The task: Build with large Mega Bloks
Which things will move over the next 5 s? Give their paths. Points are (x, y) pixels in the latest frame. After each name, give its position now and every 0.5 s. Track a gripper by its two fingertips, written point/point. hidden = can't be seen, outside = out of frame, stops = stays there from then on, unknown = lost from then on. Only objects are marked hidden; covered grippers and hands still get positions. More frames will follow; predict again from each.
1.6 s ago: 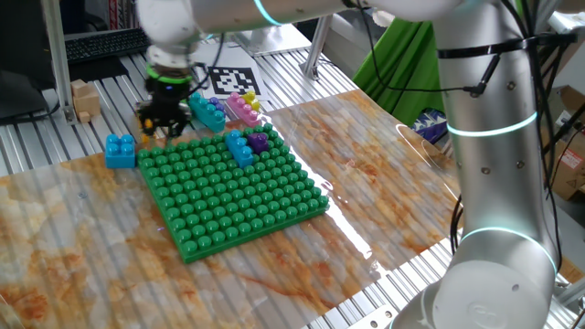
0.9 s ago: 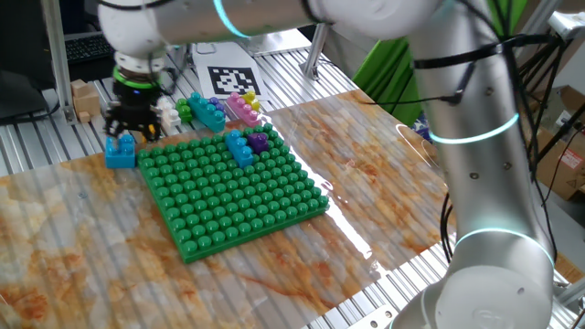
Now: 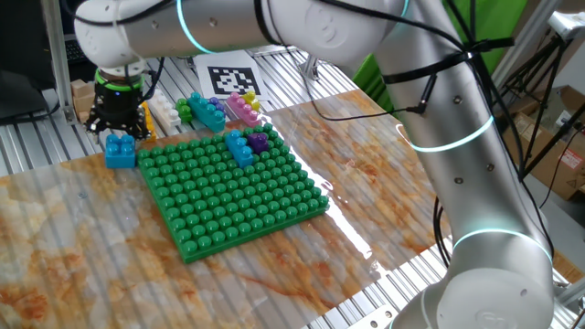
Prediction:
blue square block: (120, 153) (117, 152) (114, 152) (116, 150) (119, 146) (126, 140) (138, 135) (157, 132) (177, 134) (189, 136) (193, 136)
gripper: (99, 142)/(133, 146) (96, 143)/(131, 146) (100, 143)/(129, 145) (103, 144)/(127, 144) (107, 139)/(131, 140) (113, 131)/(138, 133) (126, 126)/(151, 127) (143, 125)/(167, 123) (163, 128)/(185, 125) (178, 129)/(199, 125) (181, 130)/(202, 126)

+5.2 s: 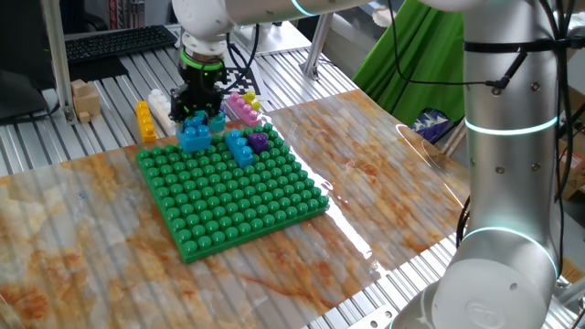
blue square block: (194, 136) (193, 137) (194, 137) (196, 139) (202, 143) (207, 148) (206, 150) (206, 152) (204, 153) (200, 154) (196, 154)
green studded baseplate: (231, 190) (231, 190) (231, 190) (231, 190) (231, 190) (231, 190) (230, 191) (228, 192) (225, 193) (220, 195) (215, 196)
blue narrow block: (239, 149) (239, 149) (239, 149) (239, 149) (239, 149) (239, 149) (238, 150) (237, 151) (235, 152) (232, 154) (229, 156)
small dark purple block: (258, 143) (258, 143) (258, 143) (258, 143) (258, 143) (258, 143) (257, 143) (256, 144) (254, 146) (252, 149) (250, 152)
gripper: (181, 129)/(202, 126) (181, 130)/(202, 127) (180, 130)/(201, 127) (184, 131)/(205, 128) (191, 136)/(212, 133) (195, 140)/(216, 137) (197, 143)/(218, 139) (197, 145)/(217, 142) (190, 147)/(211, 145) (184, 148)/(206, 146) (183, 147)/(205, 147)

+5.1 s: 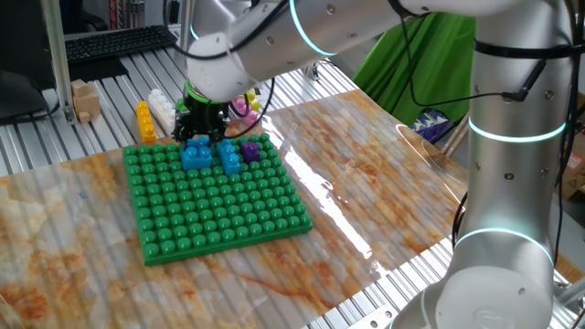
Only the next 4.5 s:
gripper: (183, 147)/(205, 147) (180, 145)/(209, 146) (180, 143)/(211, 142) (184, 145)/(204, 144) (192, 146)/(192, 146) (193, 145)/(193, 145) (193, 144)/(193, 144) (194, 145)/(194, 145) (200, 137)/(200, 137) (208, 127)/(208, 127)

